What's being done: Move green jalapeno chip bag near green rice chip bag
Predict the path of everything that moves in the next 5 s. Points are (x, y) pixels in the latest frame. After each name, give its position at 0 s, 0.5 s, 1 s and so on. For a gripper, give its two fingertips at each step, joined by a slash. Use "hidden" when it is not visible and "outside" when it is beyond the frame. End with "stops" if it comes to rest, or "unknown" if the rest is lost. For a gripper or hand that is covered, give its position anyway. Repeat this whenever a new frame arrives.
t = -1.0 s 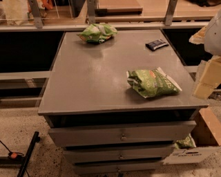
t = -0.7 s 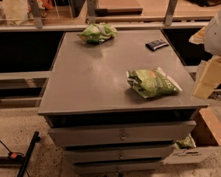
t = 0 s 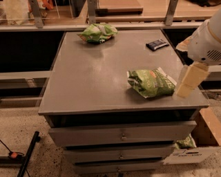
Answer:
green jalapeno chip bag: (153, 83) (153, 83) (153, 83) (153, 81) (152, 74) (152, 65) (151, 56) (146, 39) (134, 26) (117, 20) (109, 24)
robot gripper: (176, 98)/(176, 48) (160, 99)/(163, 54) (149, 99)/(153, 64) (147, 93)/(150, 70) (146, 84)/(149, 65) (146, 74)/(150, 56) (146, 63)/(150, 47) (141, 47)/(146, 31) (131, 34)/(137, 19) (114, 27)/(120, 12) (108, 28)/(114, 10)

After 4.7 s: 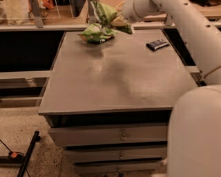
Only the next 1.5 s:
green jalapeno chip bag: (112, 18) (107, 28) (103, 37) (100, 44)
robot gripper: (109, 25)/(114, 10) (107, 29)/(114, 10) (104, 33)/(115, 11) (103, 36)/(115, 11)

